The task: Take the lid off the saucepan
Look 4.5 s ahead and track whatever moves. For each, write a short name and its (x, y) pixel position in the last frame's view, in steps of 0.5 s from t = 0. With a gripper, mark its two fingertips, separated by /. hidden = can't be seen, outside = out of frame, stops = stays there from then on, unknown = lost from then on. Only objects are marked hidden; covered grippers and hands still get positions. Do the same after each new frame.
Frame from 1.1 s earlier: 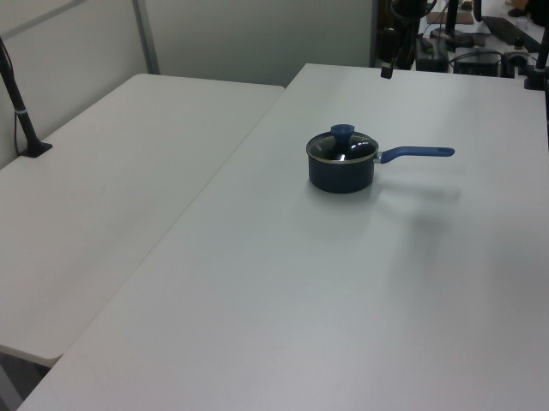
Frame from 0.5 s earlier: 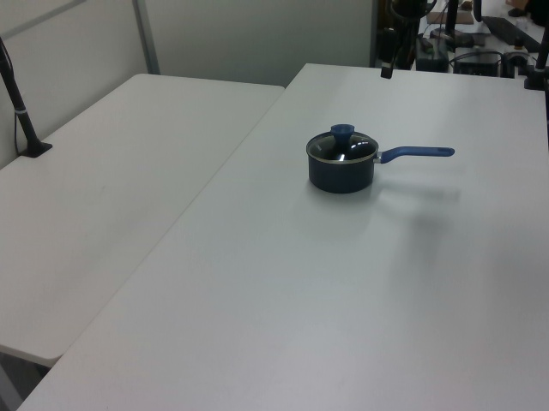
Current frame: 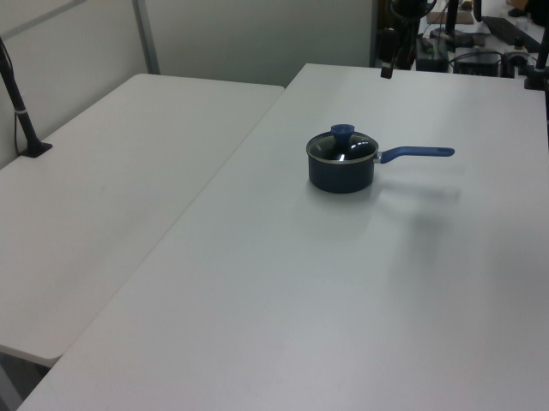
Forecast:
glass lid with blue knob: (342, 145) (342, 145) (342, 145) (342, 145) (342, 145) (342, 143) (356, 137) (389, 185) (381, 206) (383, 206)
gripper: (402, 61)/(386, 77) (402, 59)/(388, 76) (388, 66)/(384, 84) (357, 105)/(346, 123) (348, 127)/(335, 145) (344, 132)/(335, 143) (356, 113)/(349, 124) (387, 171)/(385, 186) (379, 185)/(376, 203) (380, 154)/(373, 181)

